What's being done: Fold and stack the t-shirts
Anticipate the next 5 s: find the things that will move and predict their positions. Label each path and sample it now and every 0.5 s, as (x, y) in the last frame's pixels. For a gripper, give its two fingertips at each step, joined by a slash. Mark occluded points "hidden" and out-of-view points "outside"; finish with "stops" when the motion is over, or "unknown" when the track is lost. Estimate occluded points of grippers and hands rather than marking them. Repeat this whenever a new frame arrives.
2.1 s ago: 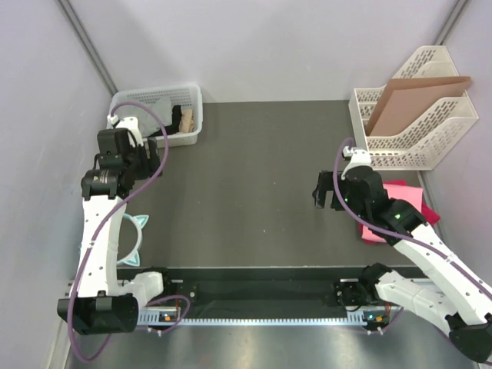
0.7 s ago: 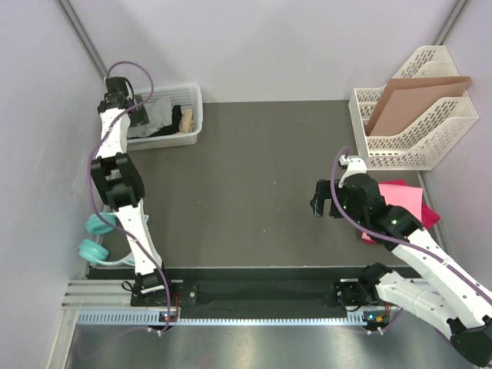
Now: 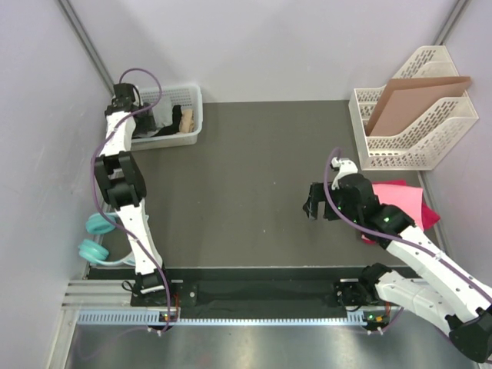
gray t-shirt: (146, 118) (151, 119) (156, 118) (187, 148) (243, 219) (238, 216) (245, 210) (244, 208) (244, 208) (243, 206) (241, 203)
robot's left gripper: (139, 134)/(154, 130) (159, 129)/(159, 129) (139, 74)/(139, 74) (193, 99)/(193, 99) (247, 183)/(247, 183) (257, 206)/(257, 206) (235, 185)/(251, 203) (223, 188)/(239, 206) (215, 203)/(231, 221) (220, 208)/(236, 224) (225, 199)/(225, 199)
robot's right gripper: (305, 205)/(331, 202) (302, 206)/(326, 203) (305, 209)/(325, 206) (311, 209)/(331, 207) (316, 205)/(335, 203) (312, 207)/(331, 205) (302, 212)/(324, 208) (295, 213)/(317, 209) stops

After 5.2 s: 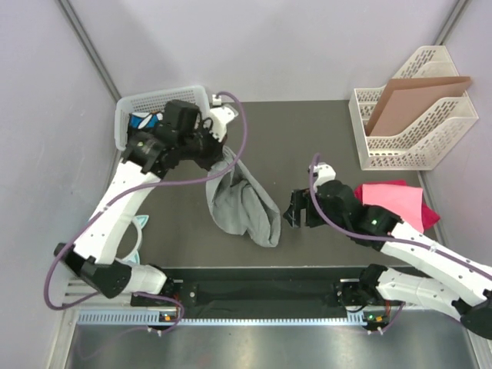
gray t-shirt: (240, 201) (220, 214) (218, 217) (217, 213) (241, 186) (242, 198) (244, 221) (260, 237) (269, 227) (251, 215) (235, 211)
robot's left gripper: (223, 158)/(223, 158) (215, 167)/(215, 167) (213, 166)/(213, 166) (211, 166)/(211, 166) (182, 133)/(182, 133) (155, 153)/(155, 153) (146, 163)/(146, 163) (163, 195)/(163, 195) (183, 180)/(183, 180) (172, 168)/(172, 168) (147, 143)/(168, 158)
robot's right gripper: (284, 214)/(306, 208) (257, 221)/(277, 213) (222, 253)/(241, 236) (234, 240)/(234, 239) (298, 191)/(298, 191) (319, 185)/(320, 185) (307, 222)/(308, 222) (325, 223)/(325, 222) (317, 209)/(317, 209) (312, 183)/(326, 185) (295, 171)/(318, 169)

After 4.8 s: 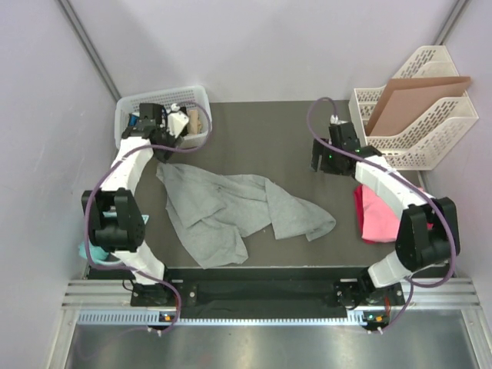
robot's left gripper: (153, 148)/(166, 158) (164, 169)/(183, 188) (175, 202)/(190, 220) (187, 212)/(198, 230) (188, 214)/(198, 229) (191, 216)/(196, 224) (190, 211)/(199, 224) (194, 206)/(200, 215) (194, 206)/(197, 209) (191, 203)/(193, 205) (185, 194)/(187, 197)
robot's right gripper: (311, 168)/(333, 170) (279, 219)/(298, 210) (286, 232)/(304, 225) (279, 234)/(296, 228) (278, 233)/(292, 228) (277, 233)/(290, 229) (276, 234)/(288, 229) (276, 235)/(288, 231) (277, 236)/(289, 231) (275, 232)/(285, 228) (286, 223)/(287, 223)

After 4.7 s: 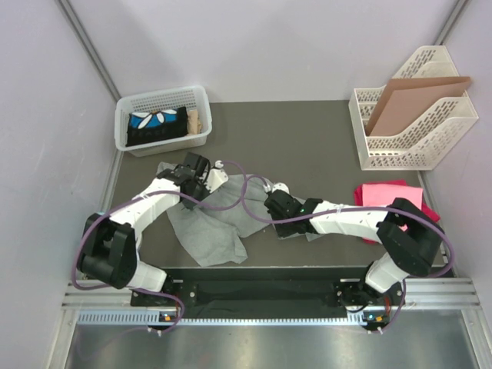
gray t-shirt: (235, 209) (234, 211) (238, 210) (241, 209) (244, 208) (244, 208) (246, 207) (244, 206) (239, 202) stops
robot's left gripper: (190, 201)/(192, 203) (172, 170)/(174, 172) (182, 202)/(184, 206) (186, 211)/(190, 217) (193, 214)/(200, 225) (195, 212)/(197, 215) (188, 201)/(188, 201) (178, 168)/(178, 168) (171, 142)/(171, 142) (170, 135)/(170, 135) (170, 138)/(170, 138)
robot's right gripper: (280, 230)/(281, 230) (290, 204)/(290, 204) (313, 207)/(313, 207) (324, 180)/(324, 180) (320, 176)/(320, 176) (318, 175)/(319, 175) (321, 169)/(321, 169) (319, 169)/(339, 168) (304, 198)/(322, 193) (284, 194)/(301, 187) (281, 189)/(296, 182)

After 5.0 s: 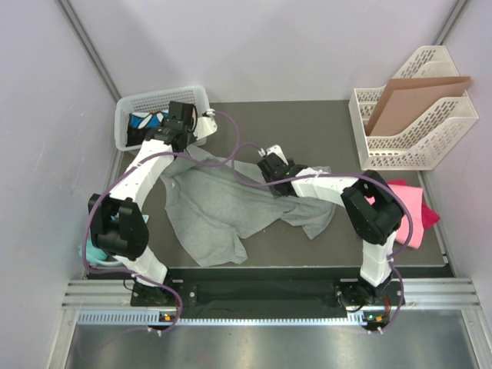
gray t-shirt: (236, 200) (236, 200) (236, 199) (237, 199) (237, 198) (237, 197) (267, 169) (247, 207) (262, 213) (269, 214) (278, 191)
robot's left gripper: (170, 138)/(170, 138) (169, 138)/(169, 138) (167, 131)/(167, 131) (166, 133)/(166, 133) (166, 133)/(166, 133) (163, 130)/(163, 130) (126, 105)/(126, 105) (94, 169)/(94, 169) (136, 140)/(136, 140) (193, 136)/(193, 136) (208, 96)/(208, 96)
robot's right gripper: (281, 189)/(296, 182) (281, 187)/(296, 180) (278, 191)/(293, 184) (291, 185)/(299, 181) (299, 182)/(302, 181) (312, 176)/(313, 176) (365, 139)/(365, 139) (391, 168)/(392, 168) (347, 168)/(348, 168) (337, 158)/(337, 158) (337, 140)/(338, 140)

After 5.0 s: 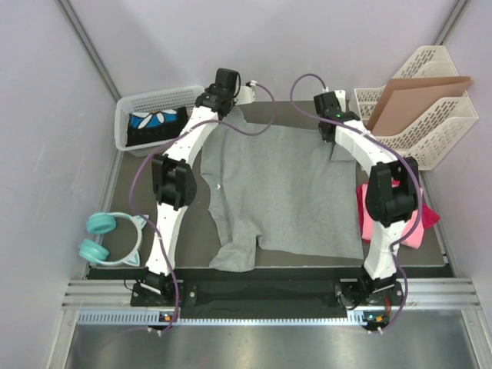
gray t-shirt: (279, 189) (279, 189) (279, 192) (279, 193) (279, 193) (279, 193) (279, 193) (277, 195) (267, 204) stops
robot's left gripper: (208, 95)/(208, 95) (206, 106)/(206, 106) (212, 95)/(227, 117) (195, 176)/(203, 200) (207, 174)/(216, 196) (213, 190)/(220, 210) (212, 197)/(218, 217) (199, 198)/(204, 219) (167, 212)/(172, 233) (172, 159)/(181, 181) (188, 194)/(197, 215)
robot's right gripper: (338, 138)/(339, 138) (340, 140)/(341, 140) (333, 146)/(354, 143) (316, 148)/(339, 148) (314, 187)/(335, 185) (314, 190)/(334, 188) (315, 191)/(335, 189) (320, 199)/(338, 197) (321, 201)/(340, 200) (322, 208)/(342, 206) (320, 232)/(340, 231)

